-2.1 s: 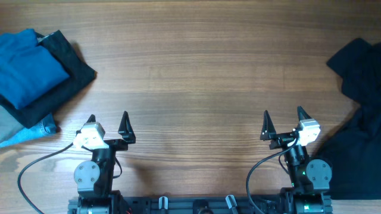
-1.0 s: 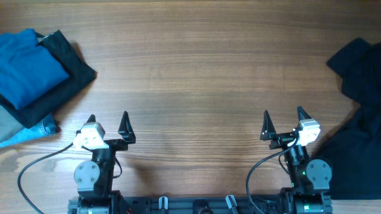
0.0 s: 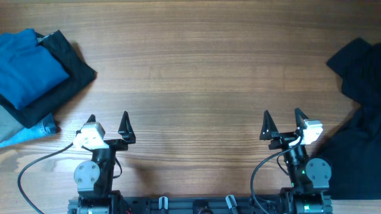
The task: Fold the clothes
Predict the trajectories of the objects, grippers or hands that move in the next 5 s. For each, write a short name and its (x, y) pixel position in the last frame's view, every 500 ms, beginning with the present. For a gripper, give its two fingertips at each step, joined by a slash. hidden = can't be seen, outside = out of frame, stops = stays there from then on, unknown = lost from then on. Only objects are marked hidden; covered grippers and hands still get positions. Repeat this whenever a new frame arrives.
black polo shirt: (368, 126) (368, 126) (368, 126) (368, 126) (368, 126) (368, 126) (368, 126) (336, 118) (282, 104) (240, 95) (239, 98)
robot's left gripper: (94, 115)/(125, 113) (93, 112)/(124, 108) (90, 104)/(122, 98) (91, 100)/(123, 94) (92, 100)/(124, 94) (92, 100)/(124, 94) (92, 101)/(124, 96) (92, 102)/(124, 96) (92, 102)/(124, 96) (94, 103)/(125, 97) (102, 96)/(132, 91)
robot's right gripper: (267, 112)/(296, 110) (271, 105)/(301, 103) (268, 82)/(300, 81) (281, 52)/(312, 53) (326, 69)/(352, 79) (339, 77)/(355, 85) (347, 80)/(347, 80) (327, 73)/(327, 73) (203, 66)/(203, 65) (151, 94)/(170, 79) (245, 72)/(272, 78)

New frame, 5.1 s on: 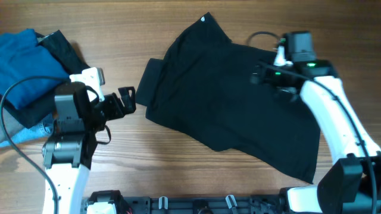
black polo shirt: (239, 98) (239, 98) (224, 101) (210, 104) (202, 105) (202, 105) (204, 100) (218, 90) (234, 80) stops
robot's left gripper: (105, 94)/(133, 88) (132, 108)/(153, 98) (159, 112)/(168, 108) (125, 106)/(125, 106) (111, 126)/(112, 124) (109, 143)/(121, 120) (108, 142)/(121, 119) (116, 133)/(131, 113) (123, 124)/(138, 107) (146, 117)/(163, 107) (156, 123)/(175, 116)
robot's right gripper: (260, 75)/(287, 85) (284, 82)/(309, 97) (284, 82)/(309, 97) (286, 81)/(312, 96) (284, 73)/(309, 87) (277, 67)/(299, 77) (289, 57)/(290, 57) (321, 9)/(328, 13) (302, 60)/(329, 72) (282, 107)/(306, 122) (279, 114)/(302, 131)

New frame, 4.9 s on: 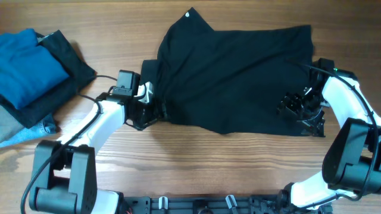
black polo shirt: (234, 80) (234, 79) (238, 75) (239, 74) (237, 75) (236, 75) (234, 76) (230, 79) (225, 82) stops
robot's left gripper: (156, 122)/(175, 114) (170, 116)/(171, 116) (170, 67)/(170, 67) (158, 91)/(173, 75) (170, 116)/(190, 113) (184, 112)/(202, 116) (189, 112)/(189, 113) (173, 111)/(175, 112) (174, 108)/(174, 109) stops
robot's right gripper: (279, 114)/(302, 132) (279, 113)/(302, 131) (282, 113)/(306, 130) (282, 113)/(306, 130) (282, 113)/(306, 130) (282, 113)/(306, 130) (282, 114)/(306, 131) (283, 117)/(307, 133) (258, 141)/(281, 157) (236, 153)/(257, 169) (245, 148)/(245, 148)

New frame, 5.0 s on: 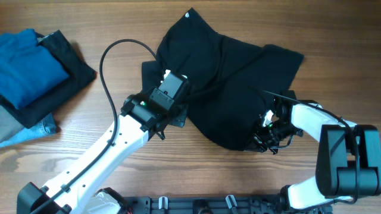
robot's left gripper: (174, 108)/(174, 109) (184, 116)/(184, 116) (192, 128)/(196, 131) (177, 97)/(203, 110) (193, 136)/(219, 146) (193, 142)/(217, 154) (199, 141)/(219, 150) (211, 148)/(211, 148) (193, 113)/(193, 113) (188, 126)/(214, 129) (197, 147)/(223, 147)
robot's right gripper: (245, 148)/(245, 149) (287, 120)/(288, 120) (324, 112)/(325, 112) (331, 113)/(332, 113) stops

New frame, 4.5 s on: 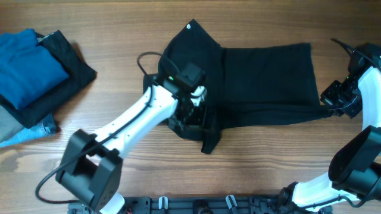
black polo shirt: (227, 86) (227, 86) (227, 86) (230, 83) (231, 81) (231, 81) (231, 81) (231, 81) (231, 81) (231, 81) (231, 77)
robot's left gripper: (189, 128)/(215, 131) (197, 148)/(222, 147) (208, 149)/(208, 149) (183, 85)/(183, 85) (195, 67)/(197, 67) (195, 97)/(205, 101) (207, 108)/(217, 112) (191, 98)/(202, 101) (191, 92)/(202, 94) (195, 95)/(196, 95) (177, 79)/(177, 79)

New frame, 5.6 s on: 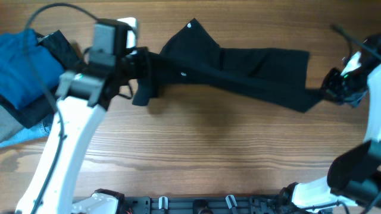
black polo shirt: (225, 68) (215, 67) (226, 73) (229, 73) (232, 73) (234, 75) (234, 85) stops
robot's left gripper: (139, 55)/(139, 55) (92, 46)/(92, 46) (106, 3)/(106, 3) outside (133, 37)/(133, 37) (166, 128)/(166, 128) (162, 130)/(169, 131) (157, 128)/(175, 129) (163, 125)/(178, 125) (168, 130)/(182, 130) (176, 135)/(177, 135)
robot's right gripper: (326, 92)/(327, 93) (370, 51)/(373, 52) (369, 3)/(370, 3) outside (346, 41)/(347, 42) (327, 117)/(328, 117) (332, 118)/(333, 118) stops

